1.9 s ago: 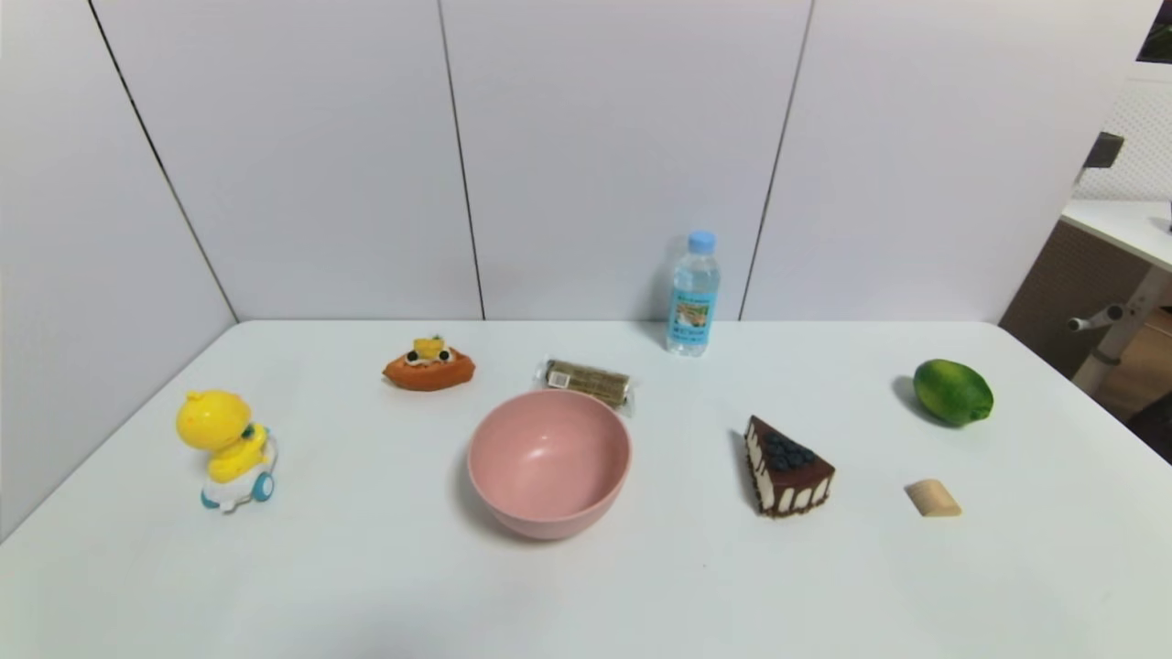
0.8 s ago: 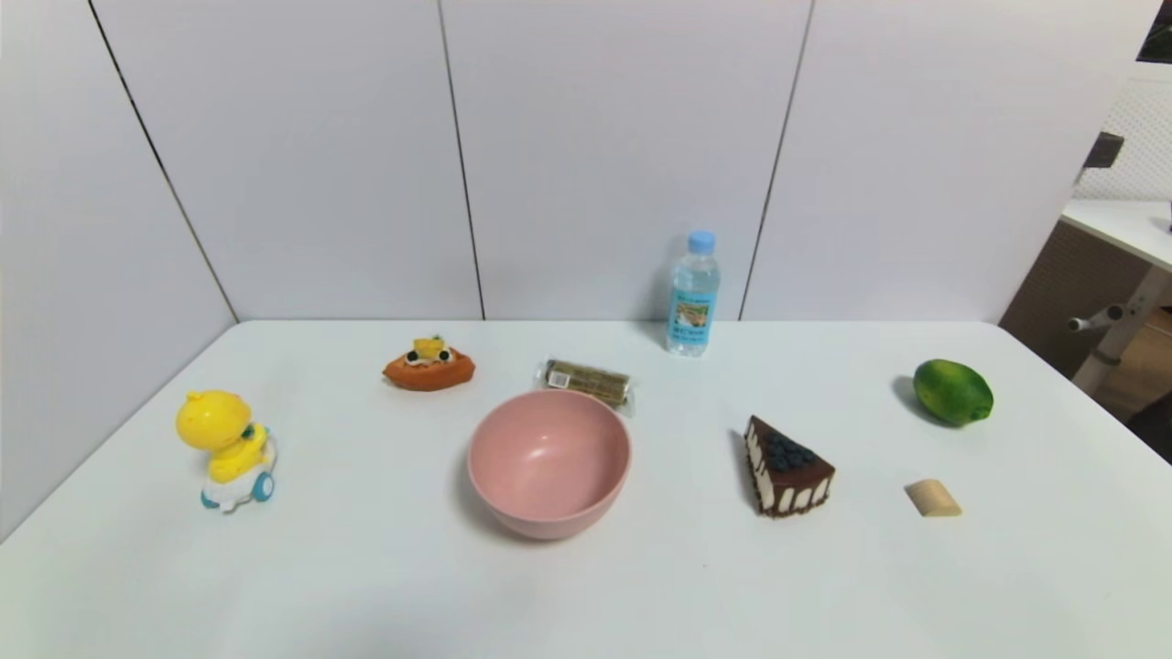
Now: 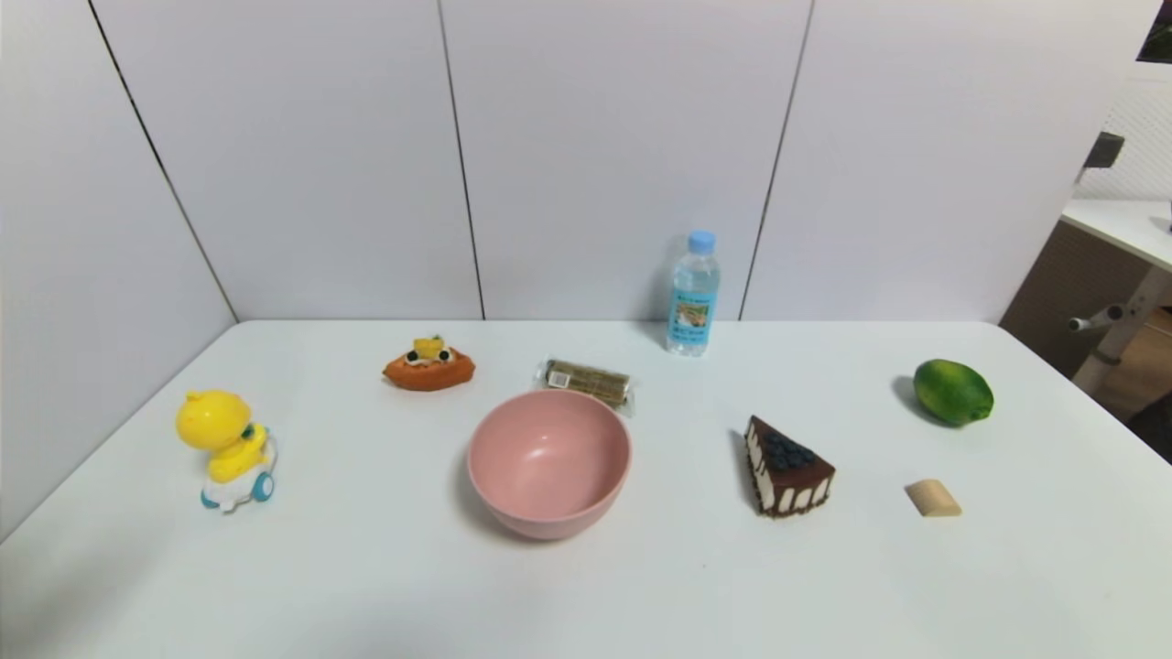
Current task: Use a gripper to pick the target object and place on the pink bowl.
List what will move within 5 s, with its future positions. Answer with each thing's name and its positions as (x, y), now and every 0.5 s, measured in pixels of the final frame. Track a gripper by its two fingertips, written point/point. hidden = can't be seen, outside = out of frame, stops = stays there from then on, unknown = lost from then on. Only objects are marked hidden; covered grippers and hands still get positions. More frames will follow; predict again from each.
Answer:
yellow toy duck on wheels: (229, 450) (229, 450) (229, 450) (229, 450) (229, 450) (229, 450) (229, 450) (229, 450) (230, 445) (232, 430) (234, 416)
robot's left gripper: outside outside/(140, 271) (95, 367)/(221, 367) (146, 415)/(258, 412) (163, 416)/(270, 414) (168, 418)/(276, 413) (179, 427)/(286, 420) (179, 429)/(286, 422) (200, 429)/(267, 424) (206, 428)/(263, 424) (207, 396)/(264, 392)

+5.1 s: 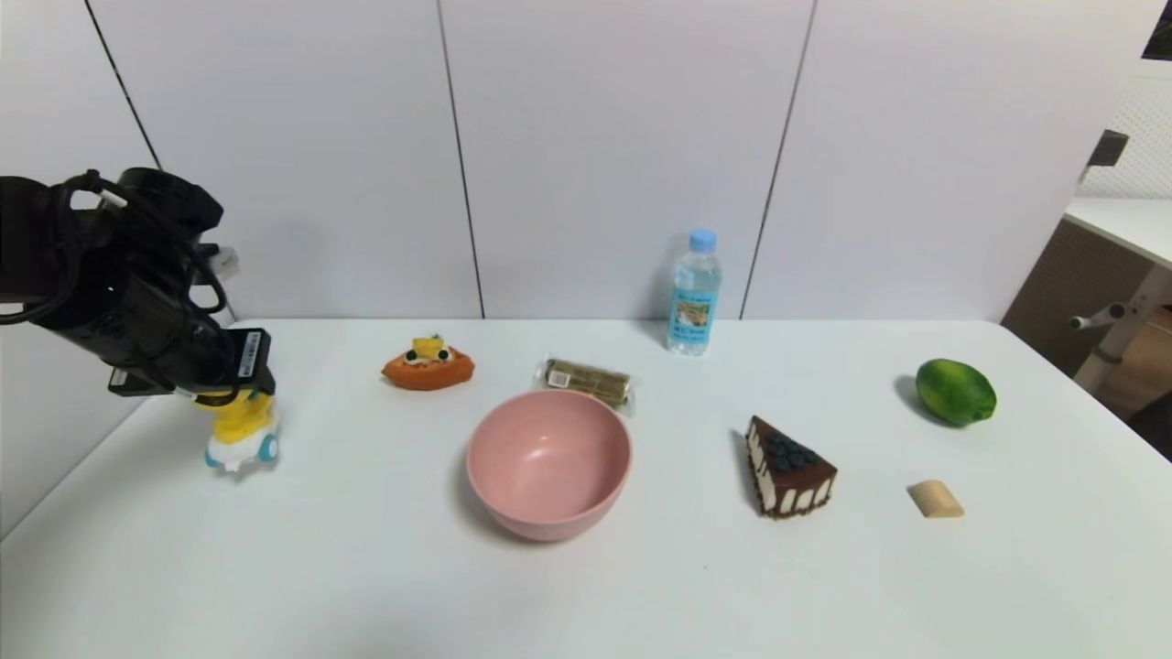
yellow toy duck on wheels: (234, 410) (324, 362) (496, 355) (535, 386) (540, 425) (546, 459) stops
robot's left gripper: (209, 390)/(265, 387) (303, 337)/(354, 340) (479, 314)/(527, 332) (525, 340)/(572, 363) (526, 381)/(570, 405) (534, 396)/(589, 429) (528, 341)/(603, 379) (308, 215)/(407, 245) (19, 374)/(160, 397) outside outside

